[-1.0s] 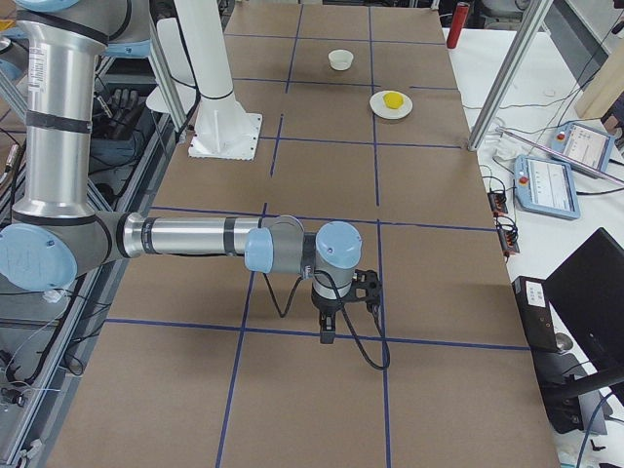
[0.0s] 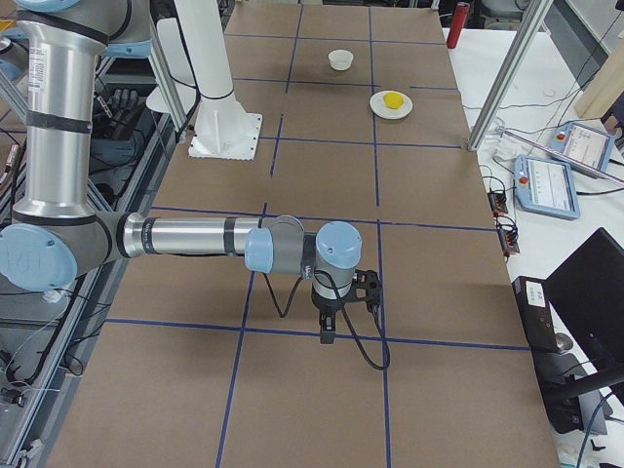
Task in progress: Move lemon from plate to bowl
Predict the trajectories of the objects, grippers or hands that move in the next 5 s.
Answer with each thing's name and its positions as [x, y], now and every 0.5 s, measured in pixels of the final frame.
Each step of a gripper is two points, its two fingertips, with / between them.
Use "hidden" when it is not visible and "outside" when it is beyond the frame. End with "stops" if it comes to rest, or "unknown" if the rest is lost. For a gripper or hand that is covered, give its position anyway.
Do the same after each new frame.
yellow lemon: [393, 100] [393, 100] [393, 100] [393, 100] [393, 100] [393, 100] [387, 86] [381, 71] [375, 57] [359, 52] [344, 47]
right gripper: outside outside outside [396, 88]/[398, 79] [394, 97]/[396, 88] [392, 105]/[394, 97] [386, 91]/[387, 83] [379, 77]/[381, 69] [373, 63]/[374, 55] [357, 58]/[358, 50] [342, 53]/[344, 45]

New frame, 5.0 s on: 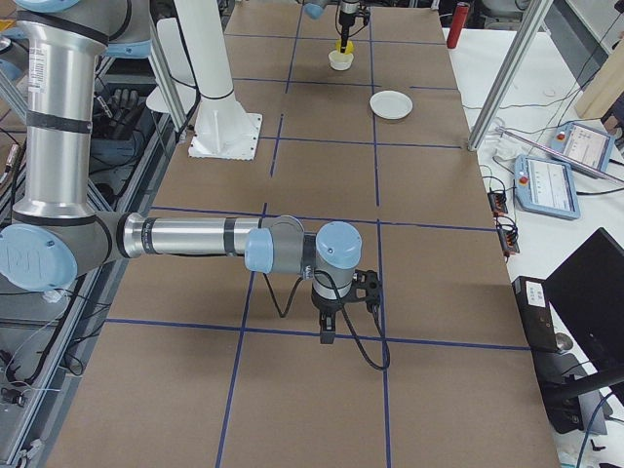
right gripper: [342, 53]/[344, 45] [339, 58]/[341, 51] [342, 49]/[344, 42] [347, 33]/[349, 26] [352, 17]/[354, 9] outside outside outside outside outside outside

